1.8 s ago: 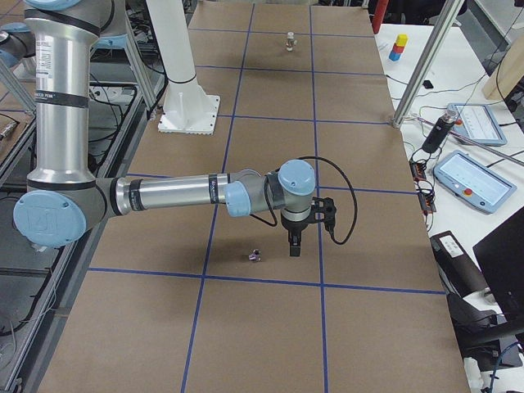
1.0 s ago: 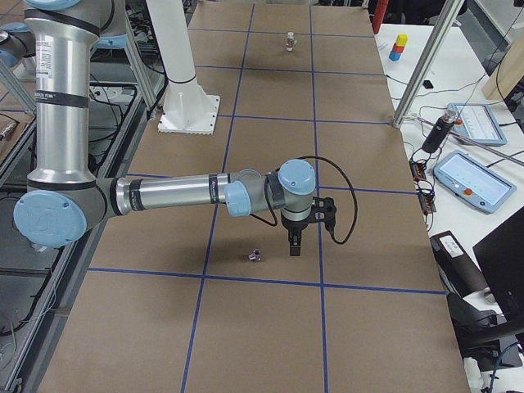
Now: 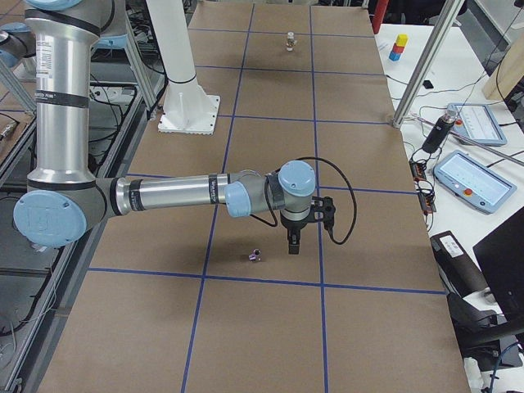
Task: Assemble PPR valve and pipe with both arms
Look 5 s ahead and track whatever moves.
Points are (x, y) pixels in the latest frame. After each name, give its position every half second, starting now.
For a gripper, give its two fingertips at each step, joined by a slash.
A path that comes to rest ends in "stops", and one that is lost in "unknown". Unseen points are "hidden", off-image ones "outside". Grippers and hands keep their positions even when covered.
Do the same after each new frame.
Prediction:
white and brass PPR valve: (291, 42) (291, 42) (291, 42) (291, 42) (291, 42) (292, 41) (294, 40) (293, 64) (290, 93) (287, 107) (285, 108)
robot's left gripper: outside/(290, 1) (289, 16)/(288, 24) (287, 25)/(286, 33) (290, 31)/(288, 39) (292, 32)/(290, 39) (292, 35)/(291, 40) (293, 35)/(293, 38) (299, 48)/(300, 51) (294, 82)/(296, 86) (288, 101)/(290, 106) (286, 101)/(288, 106)

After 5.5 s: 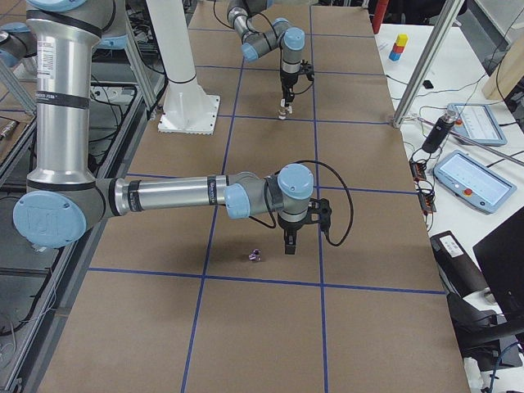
small metal pipe fitting: (255, 255) (255, 255) (255, 255) (255, 255) (255, 255) (255, 255) (255, 256) (255, 257) (255, 258) (260, 249) (276, 212)
robot's left gripper: (285, 102)/(287, 107) (284, 104)/(285, 109) (282, 103)/(284, 109) (282, 85)/(285, 94) (281, 65)/(283, 73) (281, 63)/(284, 71) (281, 63)/(284, 70) (281, 62)/(284, 70) (281, 62)/(283, 69) (281, 62)/(283, 70) (282, 57)/(284, 65)
robot's right gripper: (289, 223)/(289, 249) (289, 223)/(289, 250) (289, 223)/(289, 249) (286, 219)/(287, 245) (266, 228)/(267, 253) (252, 237)/(252, 262) (252, 244)/(251, 268) (252, 245)/(252, 267) (255, 247)/(255, 263) (255, 250)/(255, 261) (263, 237)/(263, 243)

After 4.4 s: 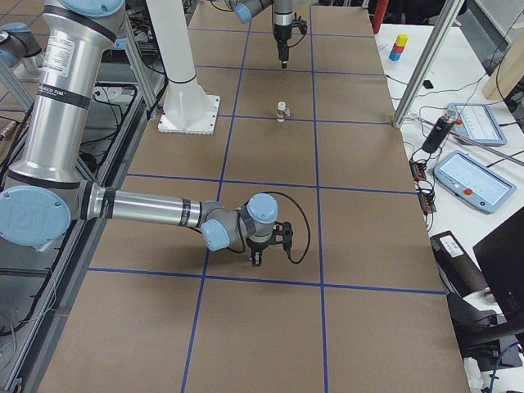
small metal pipe fitting: (255, 259) (271, 222) (287, 186) (299, 152) (293, 126) (286, 100) (283, 99) stops
robot's left gripper: (281, 62)/(283, 70) (281, 61)/(284, 68) (281, 43)/(282, 50) (283, 27)/(281, 35) (283, 22)/(280, 31) stops
robot's right gripper: (256, 247)/(255, 263) (258, 247)/(258, 253) (288, 198)/(287, 204) (299, 134)/(297, 139) (290, 102)/(288, 106) (288, 95)/(285, 99) (284, 95)/(282, 99) stops

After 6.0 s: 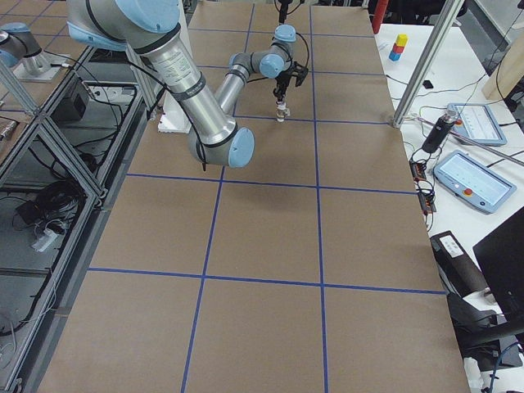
robot's left gripper: (283, 21)/(280, 30) (283, 21)/(280, 30) (283, 21)/(280, 30) (283, 21)/(280, 30) (283, 21)/(280, 30) (283, 21)/(281, 30) (283, 21)/(281, 30) (283, 21)/(281, 30) (283, 21)/(281, 30) (284, 19)/(281, 28) (289, 9)/(285, 18)
robot's right gripper: (282, 98)/(280, 101) (282, 99)/(280, 102) (283, 99)/(281, 102) (284, 98)/(281, 102) (283, 99)/(281, 102) (283, 99)/(280, 103) (284, 95)/(278, 105) (285, 92)/(277, 105) (286, 92)/(278, 104) (290, 104)/(282, 118) (294, 144)/(290, 162)

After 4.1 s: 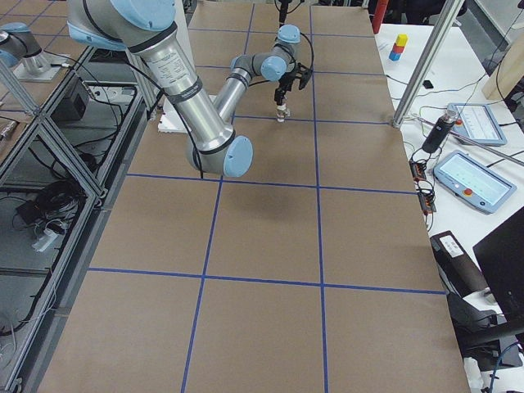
robot's left gripper: (283, 21)/(281, 30) (284, 18)/(282, 27) (289, 7)/(285, 16) outside/(288, 2) outside stops
robot's right gripper: (287, 92)/(279, 105) (290, 109)/(283, 124) (295, 151)/(292, 170) (295, 195)/(296, 218) (294, 216)/(297, 243) (296, 219)/(300, 246) (297, 222)/(301, 249) (296, 221)/(299, 248) stops

